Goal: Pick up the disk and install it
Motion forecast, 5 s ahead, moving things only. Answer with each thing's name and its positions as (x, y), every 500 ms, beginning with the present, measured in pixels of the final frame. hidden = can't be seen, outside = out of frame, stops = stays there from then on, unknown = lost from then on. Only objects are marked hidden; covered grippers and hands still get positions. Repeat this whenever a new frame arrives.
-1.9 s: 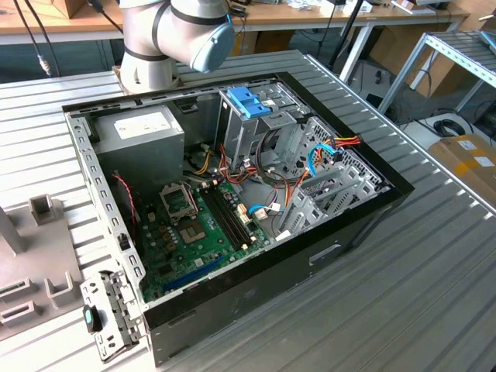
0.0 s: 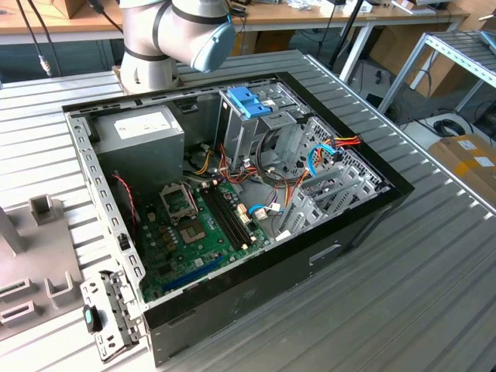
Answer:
hard disk in blue caddy: hidden hidden (3, 75) (5, 68) (7, 61) (9, 55) (11, 48) (12, 47) (14, 46) (16, 45) (18, 44)

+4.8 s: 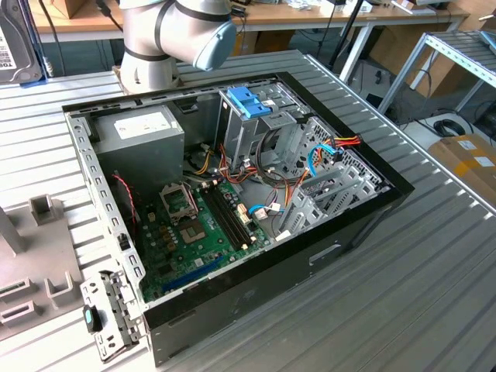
hard disk in blue caddy: (17, 44) (19, 44) (21, 43) (23, 43) (25, 42) (26, 42) (29, 41) (31, 41) (33, 40) stops

